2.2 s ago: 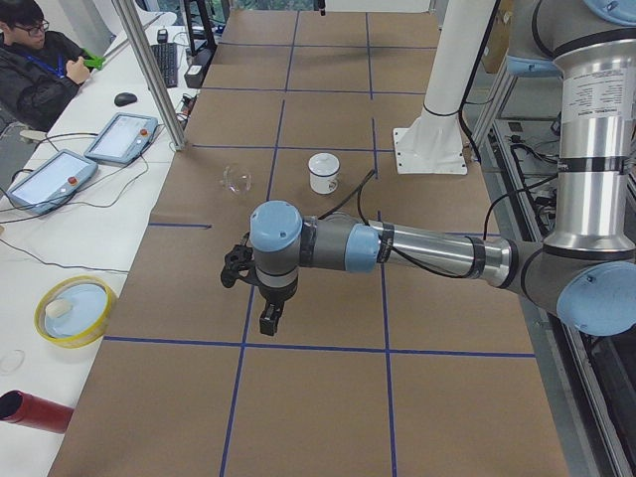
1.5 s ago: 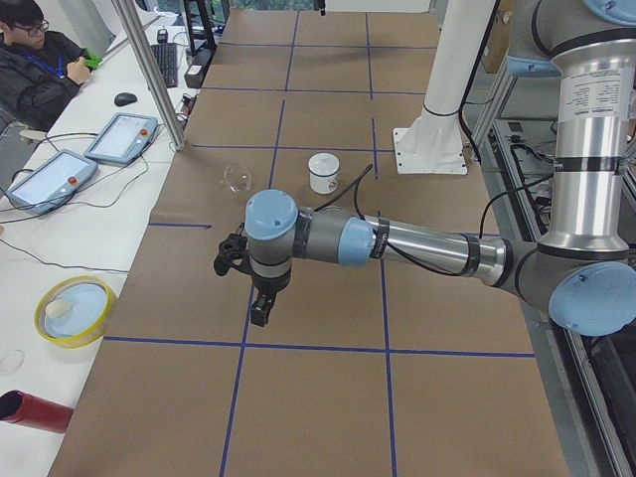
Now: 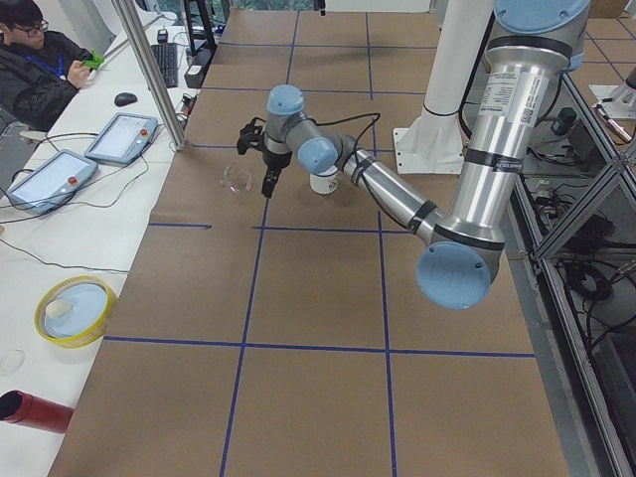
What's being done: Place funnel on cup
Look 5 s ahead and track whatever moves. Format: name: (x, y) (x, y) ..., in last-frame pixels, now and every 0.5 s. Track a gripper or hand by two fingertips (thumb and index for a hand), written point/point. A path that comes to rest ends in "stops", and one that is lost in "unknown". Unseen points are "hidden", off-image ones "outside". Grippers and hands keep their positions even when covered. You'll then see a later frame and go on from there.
white round lid: (323, 164) (323, 164) (323, 164) (323, 164) (323, 164) (322, 165) (322, 167) (325, 187) (328, 207) stops
person's hand: (82, 63)/(89, 68) (80, 59)/(86, 63) (77, 56)/(82, 59) (74, 54)/(79, 55) stops
robot's left gripper: (271, 195)/(280, 172) (311, 162)/(311, 141) (321, 164)/(318, 145) (323, 166)/(321, 149) (322, 163)/(321, 155) (323, 157)/(322, 150) (320, 165)/(320, 158) (323, 198)/(323, 190) (327, 208)/(328, 200) stops

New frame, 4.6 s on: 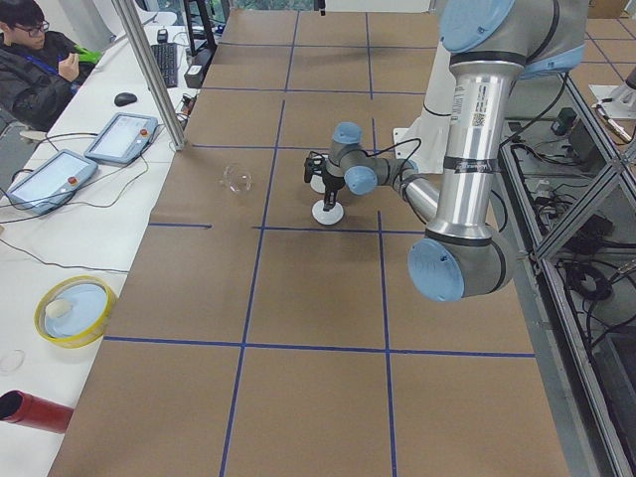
clear funnel: (237, 179) (237, 179) (237, 179) (237, 179) (236, 179) (235, 178) (235, 178) (240, 175) (262, 160) (284, 145) (304, 137)
robot's left gripper: (326, 211)/(327, 203) (324, 210)/(325, 193) (291, 180)/(287, 157) (256, 164)/(244, 141) (239, 170)/(224, 150) (234, 170)/(224, 158) (229, 167)/(228, 166) (228, 161)/(228, 160) (243, 126)/(243, 125) (278, 114)/(278, 113) (302, 126)/(302, 126)

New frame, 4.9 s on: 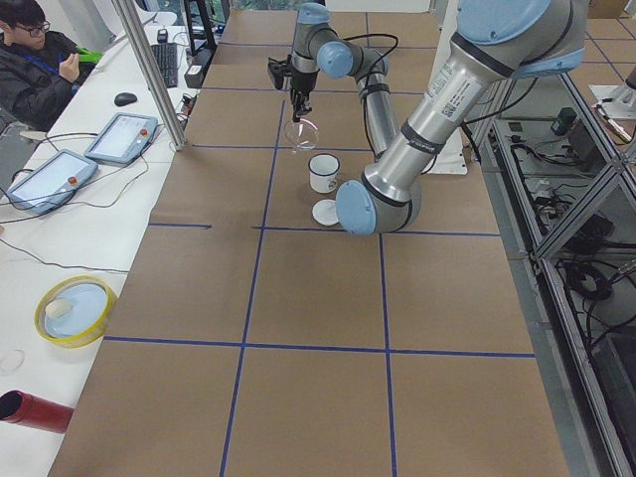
clear funnel: (301, 134) (315, 146) (323, 155) (325, 159) stops
green handheld device: (88, 56) (91, 59) (93, 61) (96, 63) stops
person's hand: (73, 55)/(78, 57) (77, 58)/(81, 61) (81, 62)/(85, 65) (85, 64)/(89, 68) stops
robot's left gripper: (296, 123)/(296, 122) (319, 136)/(319, 135) (319, 144)/(319, 144) (324, 149)/(323, 148) (325, 151)/(325, 150) (326, 154)/(324, 146) (307, 150)/(307, 133) (260, 187)/(273, 167) (240, 295)/(261, 268) (268, 352)/(282, 318) (283, 352)/(293, 315)

